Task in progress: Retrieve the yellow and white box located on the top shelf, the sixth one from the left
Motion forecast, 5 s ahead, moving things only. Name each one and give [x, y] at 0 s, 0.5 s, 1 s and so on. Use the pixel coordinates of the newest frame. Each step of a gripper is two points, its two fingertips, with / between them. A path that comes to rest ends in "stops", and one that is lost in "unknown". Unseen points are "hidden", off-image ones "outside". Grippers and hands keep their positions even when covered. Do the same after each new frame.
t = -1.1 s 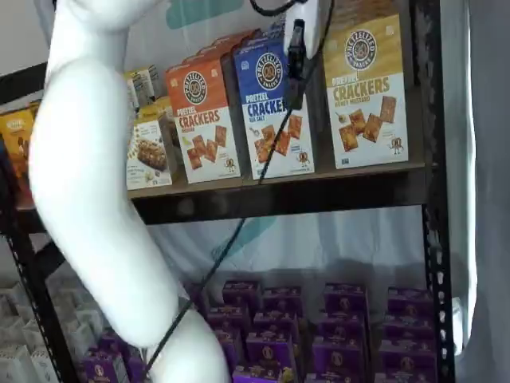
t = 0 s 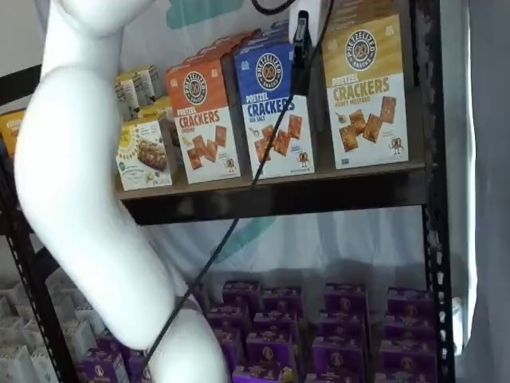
gripper: [300, 90]/[309, 61] [296, 63]/[309, 24] [316, 49]/[327, 5] [326, 51]/[333, 10] [332, 52]/[337, 15] [337, 51]/[341, 16] [338, 54]/[342, 20] [341, 54]/[344, 25] [343, 56]/[346, 32] stops

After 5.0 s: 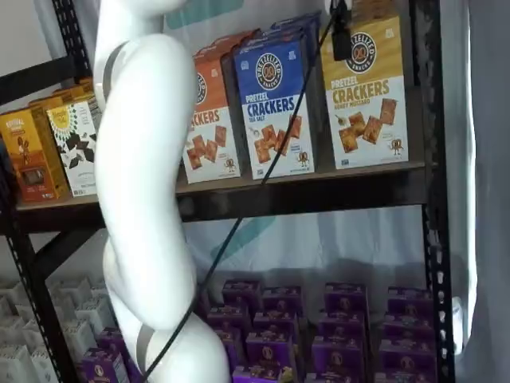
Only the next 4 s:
yellow and white pretzel crackers box: [366, 94] [366, 94] [366, 94] [362, 91] [357, 88] [345, 101] [325, 123] [289, 142] [267, 153]
gripper: [343, 55]/[345, 34] [343, 54]/[345, 35] [343, 53]/[345, 36] [341, 50]/[343, 33] [336, 42]/[338, 24] [324, 49]/[328, 31] [299, 75]/[305, 57] [259, 95]/[268, 79] [233, 109]/[244, 94]

